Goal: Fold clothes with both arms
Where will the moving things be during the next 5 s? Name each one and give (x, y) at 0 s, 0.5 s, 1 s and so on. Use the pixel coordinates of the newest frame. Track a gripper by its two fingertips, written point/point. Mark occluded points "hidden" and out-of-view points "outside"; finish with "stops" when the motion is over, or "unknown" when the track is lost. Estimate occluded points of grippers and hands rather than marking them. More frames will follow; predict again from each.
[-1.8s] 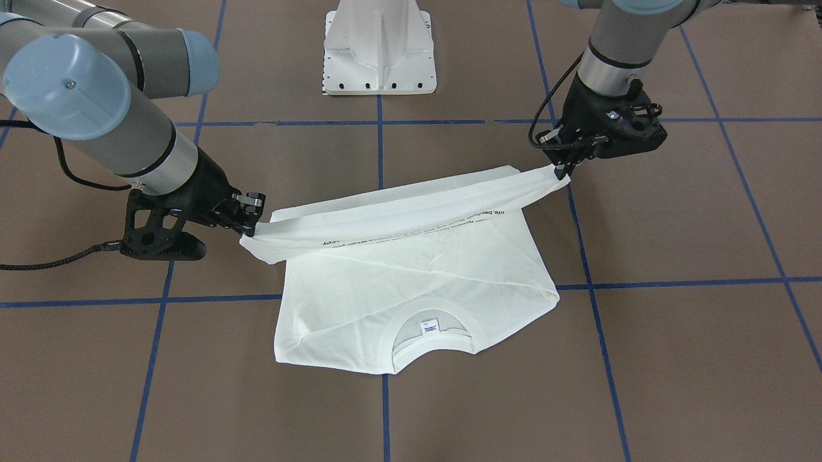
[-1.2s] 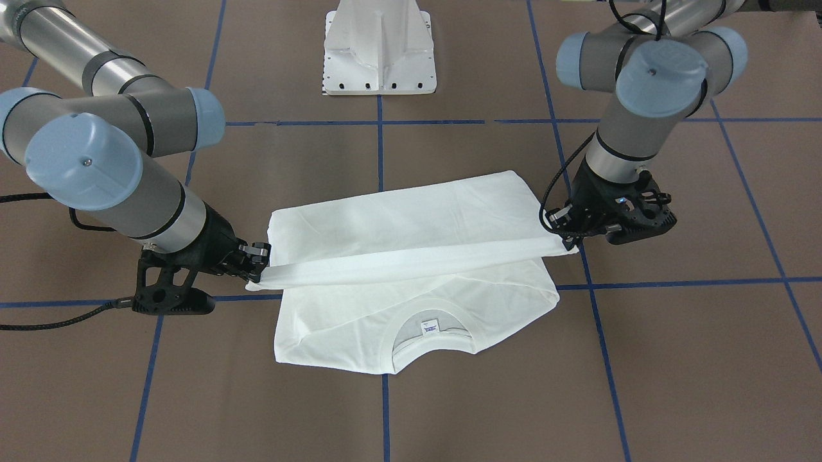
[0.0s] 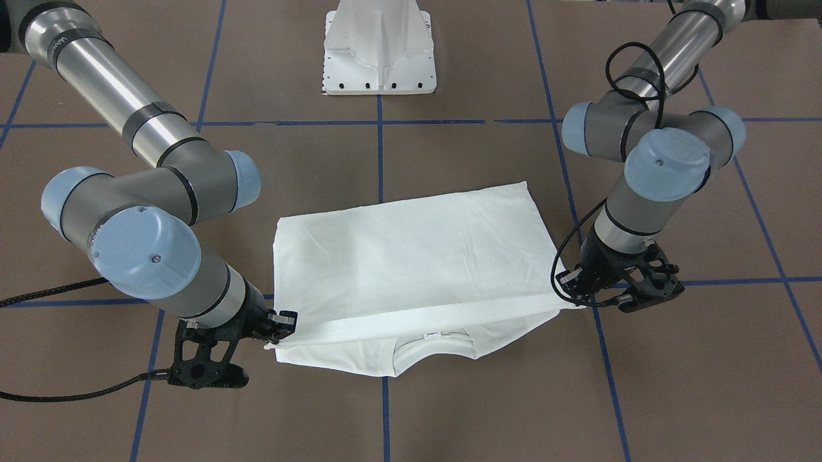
white T-shirt: (414, 277) (414, 277) (414, 277) (414, 277) (414, 277) (414, 277) (414, 277) (414, 277) (400, 274) (372, 247) (335, 206)
robot's left gripper: (578, 301)/(576, 302) (570, 301)/(566, 302) (587, 294)/(552, 304) (594, 288)/(548, 300) (591, 282)/(545, 293) (590, 275)/(543, 286) stops
robot's right gripper: (275, 338)/(273, 338) (293, 329)/(291, 329) (309, 326)/(276, 327) (304, 294)/(253, 296) (294, 239)/(248, 241) (297, 225)/(253, 228) (303, 223)/(266, 225) (296, 223)/(282, 224) (283, 220)/(281, 220) (233, 189)/(231, 189) (213, 123)/(212, 123)

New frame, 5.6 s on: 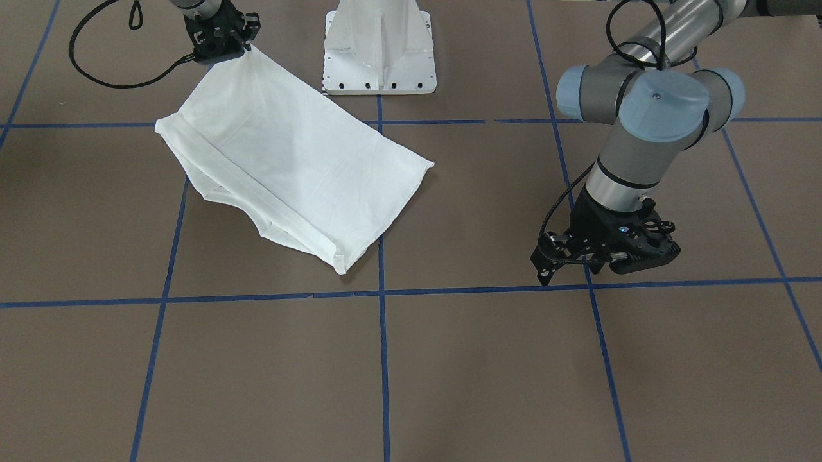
white T-shirt: (293, 159) (290, 152) (290, 151) (290, 151) (290, 151) (290, 151) (290, 151) (295, 157) (317, 181) (339, 209) (361, 247)
robot's left gripper: (590, 272)/(543, 282) (579, 266)/(532, 274) (511, 215)/(467, 219) (447, 150)/(409, 157) (434, 139)/(398, 146) (430, 144)/(395, 151) (427, 156)/(397, 162) (410, 160)/(408, 161) (426, 184)/(425, 184) (451, 246)/(450, 246) (464, 319)/(463, 320)
robot's right gripper: (248, 47)/(247, 48) (271, 32)/(251, 37) (290, 66)/(250, 76) (272, 97)/(229, 109) (270, 105)/(226, 118) (275, 110)/(230, 122) (274, 112)/(230, 123) (274, 113)/(230, 124) (273, 115)/(228, 126) stops

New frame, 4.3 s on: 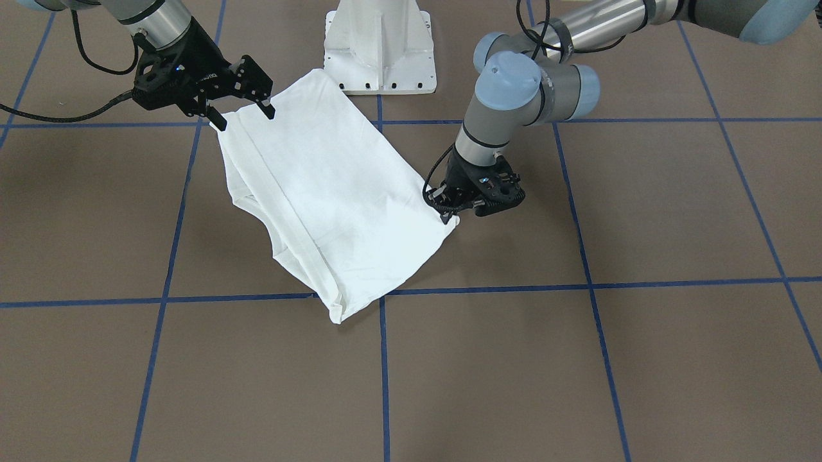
white T-shirt: (333, 198) (354, 235) (370, 262) (377, 274) (383, 284) stops
robot's left gripper: (445, 221)/(444, 221) (463, 295)/(462, 295) (461, 351)/(460, 351) (466, 373)/(465, 373) (497, 389)/(473, 392) (554, 370)/(504, 374) (567, 283)/(517, 284) (538, 240)/(488, 238) (531, 236)/(481, 234) (525, 236)/(476, 233) (523, 235)/(475, 232)
robot's right gripper: (272, 117)/(227, 128) (271, 120)/(226, 131) (270, 122)/(226, 132) (270, 123)/(225, 133) (275, 134)/(230, 143) (301, 156)/(253, 164) (325, 182)/(277, 189) (341, 202)/(294, 208) (347, 188)/(303, 193) (341, 190)/(298, 194) (336, 190)/(294, 195)

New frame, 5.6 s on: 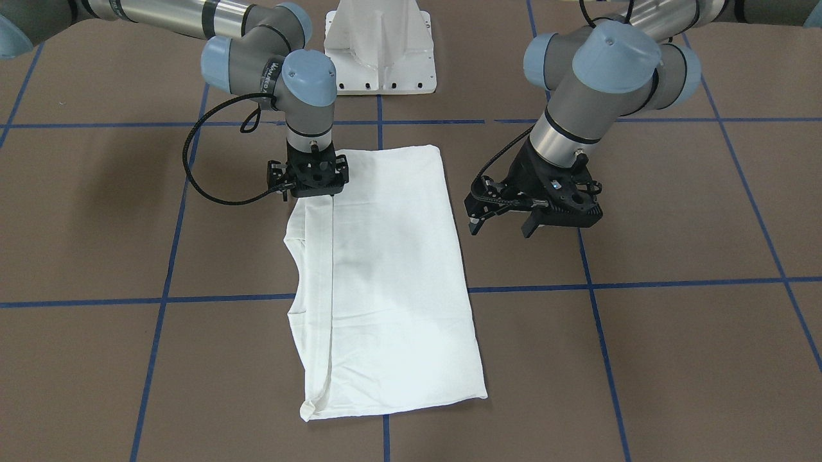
robot's right gripper: (329, 194)/(287, 198) (315, 202)/(271, 207) (292, 204)/(247, 210) (259, 200)/(213, 206) (302, 211)/(255, 221) (336, 231)/(290, 240) (338, 229)/(294, 239) (335, 245)/(292, 255) (333, 248)/(289, 258) (325, 252)/(281, 262) (317, 256)/(272, 266)

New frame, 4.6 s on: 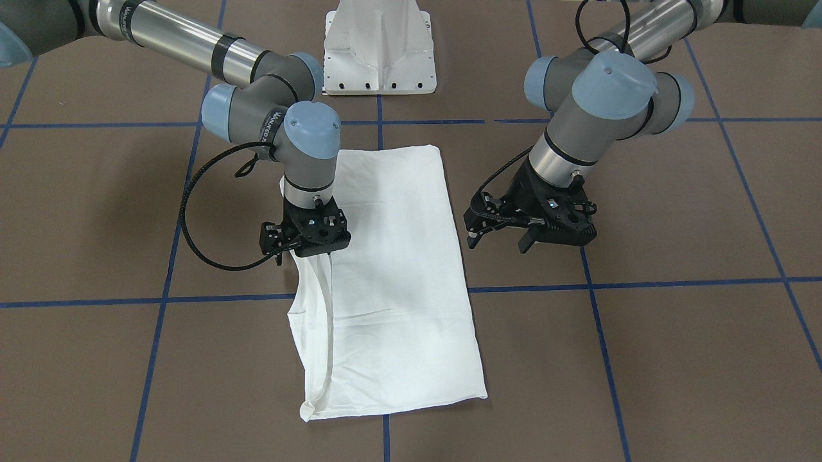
robot's left gripper: (518, 250)/(471, 245) (517, 251)/(469, 246) (515, 251)/(468, 246) (513, 250)/(466, 245) (512, 245)/(464, 239) (513, 235)/(465, 228) (514, 233)/(468, 227) (494, 216)/(450, 212) (491, 212)/(447, 208) (488, 209)/(444, 204) (485, 209)/(441, 204)
robot's right gripper: (324, 253)/(280, 262) (313, 258)/(269, 268) (300, 261)/(254, 271) (254, 256)/(204, 267) (266, 235)/(215, 248) (300, 193)/(252, 203) (306, 180)/(260, 183) (310, 170)/(268, 163) (318, 168)/(283, 152) stops

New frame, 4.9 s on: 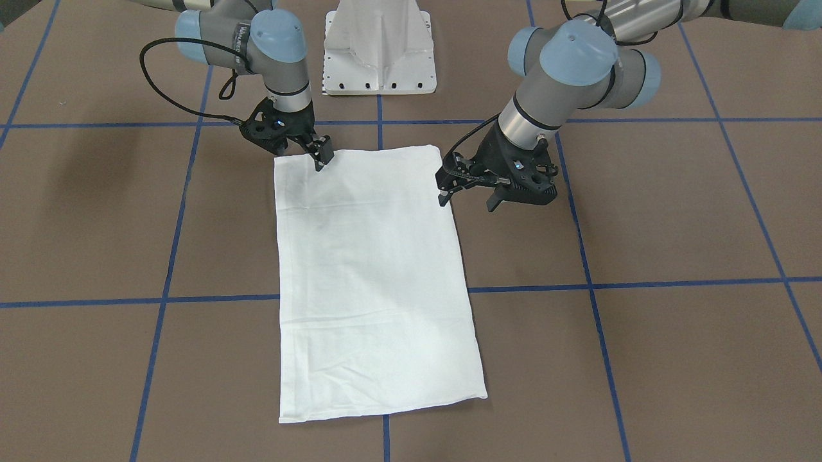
robot's left gripper: (486, 209)/(442, 204) (485, 209)/(440, 204) (484, 209)/(440, 203) (484, 209)/(440, 203) (484, 209)/(440, 203) (484, 209)/(440, 204) (484, 209)/(440, 204) (484, 210)/(439, 204) (483, 210)/(438, 204) (464, 179)/(424, 181) (446, 138)/(411, 150)
robot's right gripper: (318, 168)/(285, 151) (314, 168)/(281, 149) (319, 166)/(286, 147) (322, 166)/(288, 148) (321, 168)/(288, 150) (321, 169)/(287, 151) (318, 169)/(292, 155) (316, 169)/(302, 162) (314, 168)/(313, 167) stops

